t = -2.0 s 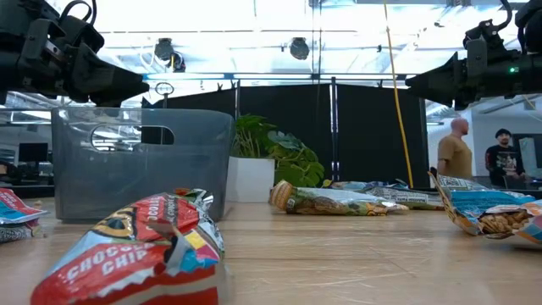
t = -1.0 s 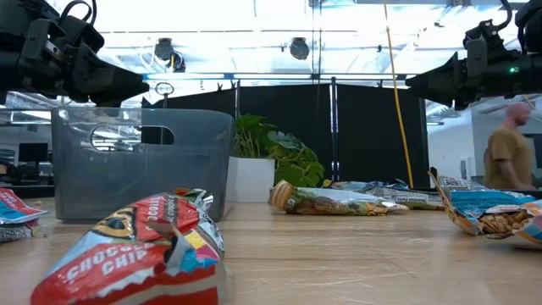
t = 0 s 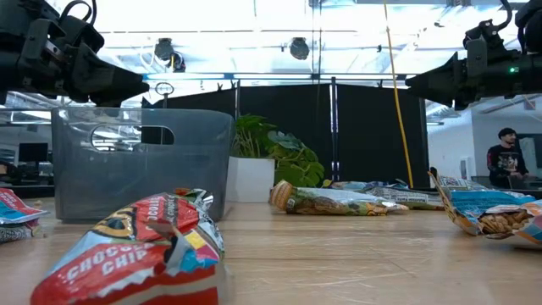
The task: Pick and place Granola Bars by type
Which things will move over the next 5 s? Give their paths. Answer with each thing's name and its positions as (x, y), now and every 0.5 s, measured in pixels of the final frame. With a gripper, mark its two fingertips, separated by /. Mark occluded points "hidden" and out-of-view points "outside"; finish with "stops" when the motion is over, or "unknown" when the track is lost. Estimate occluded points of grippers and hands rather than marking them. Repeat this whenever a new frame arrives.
robot's left gripper: (148, 87)/(141, 80) (148, 87)/(141, 80) (148, 87)/(141, 80) (148, 87)/(141, 80) (149, 83)/(142, 75) (148, 85)/(142, 78) (146, 99)/(139, 92) stops
robot's right gripper: (408, 95)/(409, 101) (408, 95)/(409, 101) (408, 95)/(409, 101) (408, 98)/(409, 98) (408, 93)/(409, 84) (408, 83)/(409, 87) (409, 89)/(412, 101) (447, 145)/(457, 148) (453, 165)/(466, 166) (452, 182)/(467, 184) (443, 181)/(444, 182)

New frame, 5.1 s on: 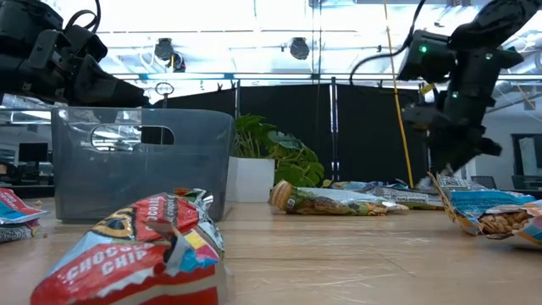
robot's right gripper: (432, 177)/(433, 177) (376, 82)/(376, 82) outside outside outside outside outside outside outside outside outside

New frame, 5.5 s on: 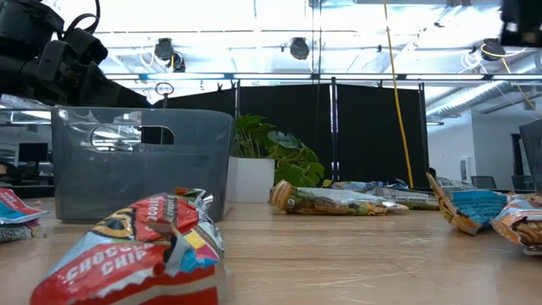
robot's right gripper: outside/(524, 22) (421, 23)/(428, 24) (430, 70)/(441, 69) (401, 72)/(403, 77) (382, 88)/(384, 94) (384, 141)/(384, 142) (393, 168)/(390, 166) (393, 178)/(391, 175) (397, 183)/(395, 180) (397, 188)/(395, 185) (392, 186)/(391, 184)

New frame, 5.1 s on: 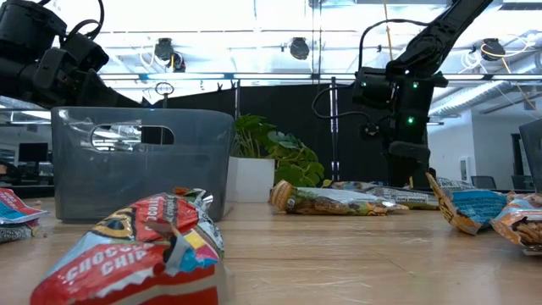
blue wrapped granola bar: (385, 189) (385, 187) (385, 187) (377, 146) (377, 126) (378, 111) (395, 76) (417, 35) (418, 19) hidden hidden
robot's right gripper: (392, 186)/(391, 184) (395, 186)/(395, 186) (396, 187)/(396, 187) (384, 149)/(384, 149) (383, 108)/(383, 108) (385, 108)/(385, 108) (392, 80)/(392, 80) (419, 37)/(419, 37) (426, 16)/(426, 16) outside outside

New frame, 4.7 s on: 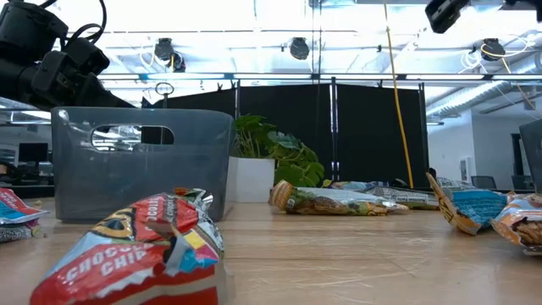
robot's left gripper: (145, 119)/(141, 114) (145, 120)/(141, 115) (145, 119)/(141, 114) (147, 113)/(143, 109) (147, 113)/(143, 109) (147, 113)/(143, 109) (147, 113)/(143, 109) (147, 113)/(143, 109) (149, 106)/(145, 102) stops
robot's right gripper: outside outside outside outside outside outside outside outside (427, 56)/(428, 61) (375, 60)/(375, 66) (359, 74)/(360, 79)

